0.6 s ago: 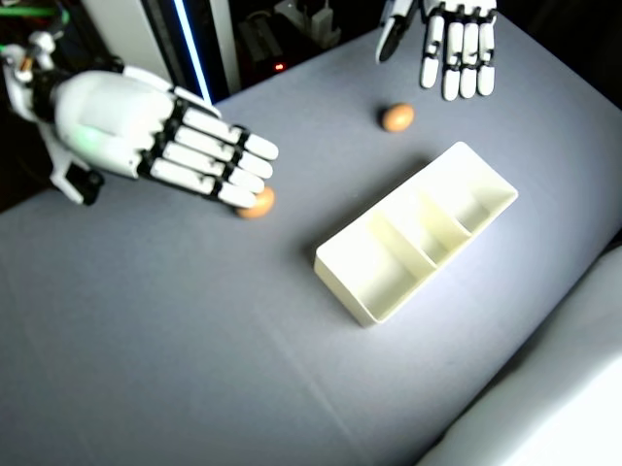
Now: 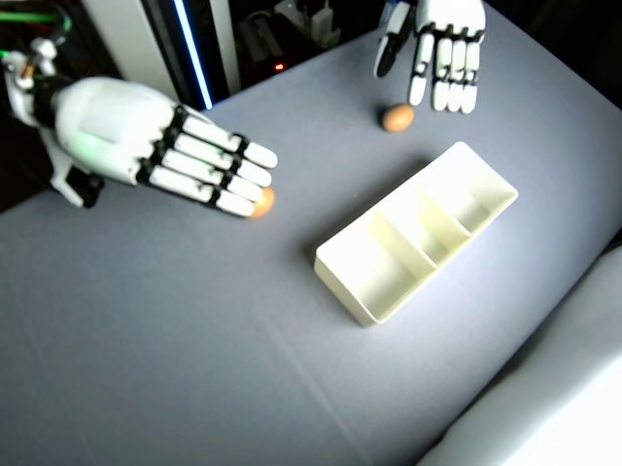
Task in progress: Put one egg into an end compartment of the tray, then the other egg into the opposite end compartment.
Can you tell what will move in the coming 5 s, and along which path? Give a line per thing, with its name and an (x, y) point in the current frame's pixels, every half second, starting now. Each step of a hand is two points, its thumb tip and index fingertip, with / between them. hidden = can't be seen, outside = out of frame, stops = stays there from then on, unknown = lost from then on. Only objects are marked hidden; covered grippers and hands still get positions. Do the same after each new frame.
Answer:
brown egg: (398, 117) (398, 115) (403, 109) (432, 102) (478, 142) (475, 170) (472, 198) (471, 210) stops
brown egg: (256, 201) (256, 201) (256, 201) (256, 201) (256, 201) hidden hidden hidden hidden hidden (368, 286)
left robot hand: (214, 125)/(276, 161) (217, 126)/(277, 162) (219, 127)/(277, 162) (220, 126)/(276, 162) (220, 133)/(274, 170) (225, 147)/(280, 184) (230, 161)/(285, 197) (252, 162)/(300, 191) (285, 155)/(322, 170) (394, 190)/(427, 187) (386, 204)/(467, 248)
right robot hand: (378, 76)/(414, 103) (383, 99)/(402, 119) (391, 114)/(397, 129) (418, 104)/(429, 124) (456, 135)/(483, 157) (443, 119)/(485, 142) (431, 103)/(487, 126) (422, 91)/(480, 115) (417, 84)/(466, 105) (426, 77)/(480, 95) (426, 73)/(482, 84)

